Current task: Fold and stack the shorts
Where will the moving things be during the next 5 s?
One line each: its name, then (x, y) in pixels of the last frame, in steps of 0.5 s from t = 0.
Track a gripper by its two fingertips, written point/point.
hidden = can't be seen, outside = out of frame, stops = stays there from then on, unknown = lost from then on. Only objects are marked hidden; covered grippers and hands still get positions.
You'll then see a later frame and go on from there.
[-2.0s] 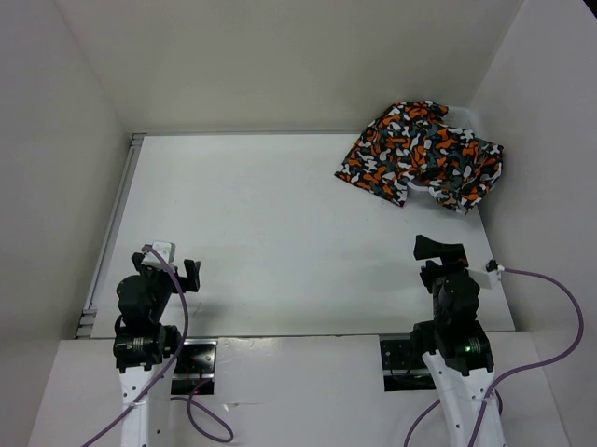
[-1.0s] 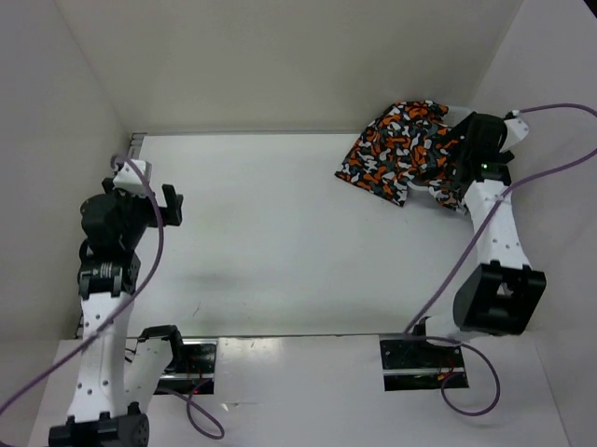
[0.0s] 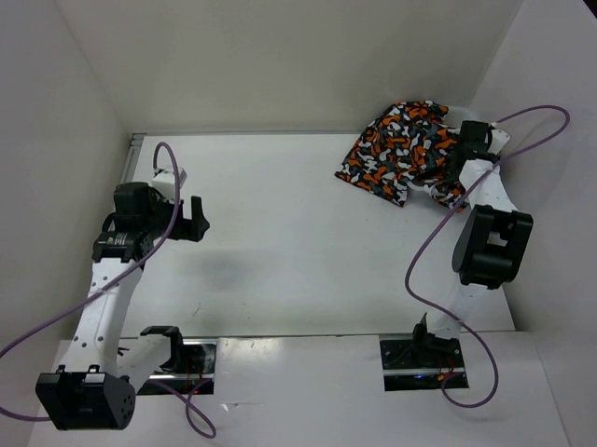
orange camouflage shorts: (419, 156) (409, 124) (313, 196) (296, 217) (298, 217) (298, 212) (290, 209) (272, 153) (242, 143) (241, 156) (279, 189)
robot's left gripper: (179, 218)/(208, 224) (176, 213)/(206, 219) (160, 203)/(193, 209) (188, 234)/(216, 239) (192, 252)/(218, 260) (212, 251)/(212, 251) (207, 252)/(207, 252) (145, 115)/(145, 115) (97, 99)/(97, 99) (95, 18)/(95, 18) (189, 106)/(189, 106)
robot's right gripper: (464, 178)/(464, 178) (434, 67)/(434, 67) (257, 150)/(289, 141) (339, 204)/(360, 210) (354, 236)/(369, 246) (340, 231)/(353, 240) (336, 229)/(336, 229) (339, 70)/(339, 70) (338, 111)/(338, 111) (343, 108)/(343, 108) (344, 143)/(344, 143)

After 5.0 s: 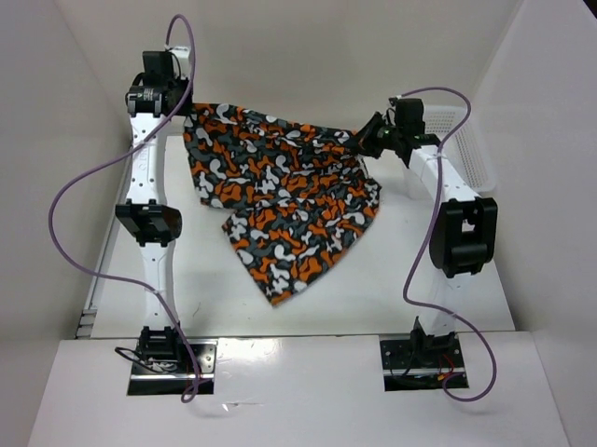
orange camouflage shorts: (281, 191) (288, 172) (273, 158) (287, 151) (236, 106) (277, 209) (280, 225) (280, 226) (280, 226) (278, 226) (269, 229)
robot's left gripper: (190, 107)/(190, 107) (202, 106)/(202, 106) (160, 86)/(160, 86) (169, 85)/(169, 85) (128, 68)/(128, 68) (179, 250)/(179, 250) (150, 276)/(175, 278) (153, 235)/(177, 232) (188, 209)/(209, 209) (202, 198)/(202, 198) (189, 183)/(204, 183)
robot's right gripper: (345, 144)/(345, 144) (360, 151)/(360, 151) (355, 121)/(355, 121) (346, 78)/(346, 78) (355, 129)/(355, 129) (338, 271)/(338, 271) (341, 280)/(355, 287) (331, 280)/(351, 290) (327, 281)/(345, 291) (338, 296)/(338, 296) (328, 293)/(347, 303)

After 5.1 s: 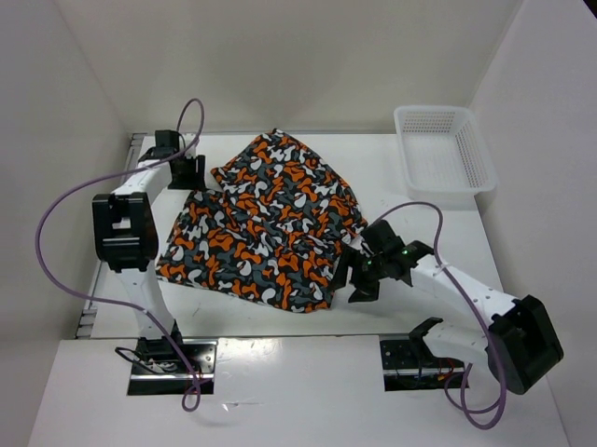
orange camouflage shorts: (267, 229) (267, 229) (267, 229) (266, 229) (258, 227) (262, 215) (284, 217) (298, 223) (299, 223) (299, 222) (290, 221)
robot's left gripper: (186, 187)/(204, 188) (133, 258)/(158, 253) (146, 275)/(169, 268) (163, 269)/(163, 269) (136, 220)/(136, 220) (177, 128)/(177, 128) (266, 141)/(266, 141) (255, 132)/(271, 138) (215, 135)/(241, 140) (212, 173)/(237, 175) (213, 199)/(237, 203)
robot's right gripper: (328, 290)/(348, 299) (323, 297)/(346, 304) (313, 295)/(334, 302) (318, 306)/(318, 306) (306, 295)/(306, 295) (306, 287)/(306, 287) (336, 279)/(336, 279) (363, 254)/(367, 267) (384, 225)/(396, 242) (343, 270)/(361, 293) (324, 272)/(348, 290)

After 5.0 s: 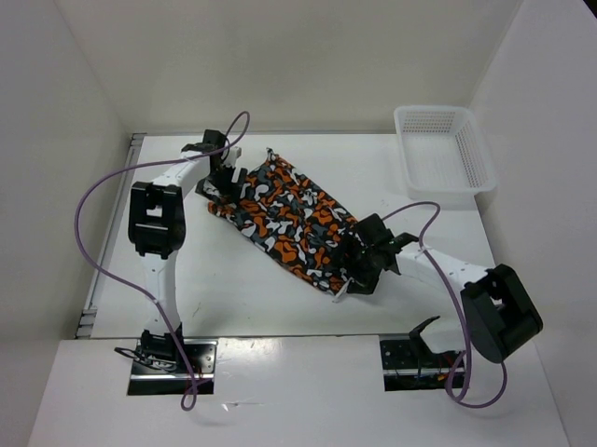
orange camouflage shorts: (290, 221) (285, 227) (280, 235) (278, 237) (280, 237) (273, 230) (272, 230) stops
robot's left gripper: (213, 199)/(237, 204) (214, 231)/(214, 231) (181, 224)/(206, 227) (206, 198)/(229, 203) (217, 189)/(229, 191) (204, 178)/(223, 181) (188, 189)/(214, 192) (187, 256)/(212, 259) (183, 261)/(208, 265) stops
robot's right gripper: (324, 272)/(348, 290) (354, 259)/(355, 260) (346, 247)/(364, 256) (345, 249)/(367, 261) (351, 266)/(357, 269) (339, 261)/(355, 270) (358, 211)/(365, 213) (345, 221)/(345, 221) (341, 195)/(346, 197) (349, 213)/(373, 227) (332, 243)/(352, 258)

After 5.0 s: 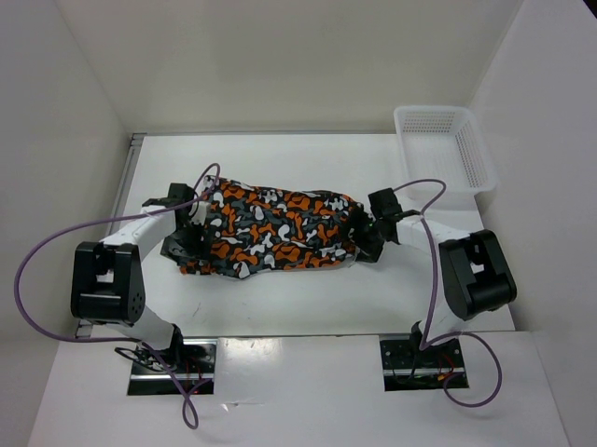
orange camouflage shorts: (268, 229) (271, 229) (286, 230) (306, 232) (301, 236) (301, 235) (301, 233) (290, 235) (271, 240) (255, 244) (255, 244)
robot's left gripper: (180, 261)/(206, 265) (175, 255)/(202, 258) (191, 232)/(218, 236) (243, 199)/(268, 210) (304, 223)/(322, 239) (307, 219)/(326, 235) (224, 219)/(249, 226) (233, 227)/(249, 231) (239, 227)/(247, 228) (205, 226)/(223, 221) (205, 201)/(228, 200)
robot's right gripper: (333, 243)/(353, 258) (340, 252)/(340, 252) (371, 230)/(371, 230) (380, 237)/(381, 237) (379, 243)/(379, 243) (378, 245)/(378, 245) (384, 232)/(385, 232) (336, 205)/(336, 205) (247, 233)/(247, 233) (215, 252)/(235, 233) (247, 262)/(276, 246)

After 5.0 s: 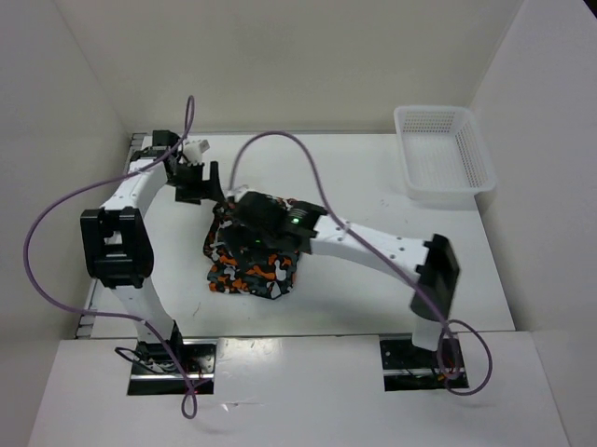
orange camouflage shorts: (255, 244) (255, 244) (259, 241) (271, 235) stops
robot's left gripper: (201, 203)/(224, 201) (217, 202)/(239, 206) (228, 215)/(229, 215) (225, 194)/(243, 197) (238, 207)/(252, 211) (242, 214)/(242, 214) (234, 198)/(242, 200) (219, 193)/(240, 199) (221, 245)/(240, 252) (221, 221)/(246, 230) (124, 158)/(160, 157)
robot's right gripper: (239, 261)/(267, 243) (273, 286)/(302, 278) (290, 284)/(290, 284) (313, 262)/(313, 262) (313, 264)/(313, 264) (315, 269)/(315, 269) (310, 269)/(321, 268) (315, 248)/(321, 247) (308, 238)/(308, 238) (302, 217)/(329, 219) (378, 190)/(407, 200)

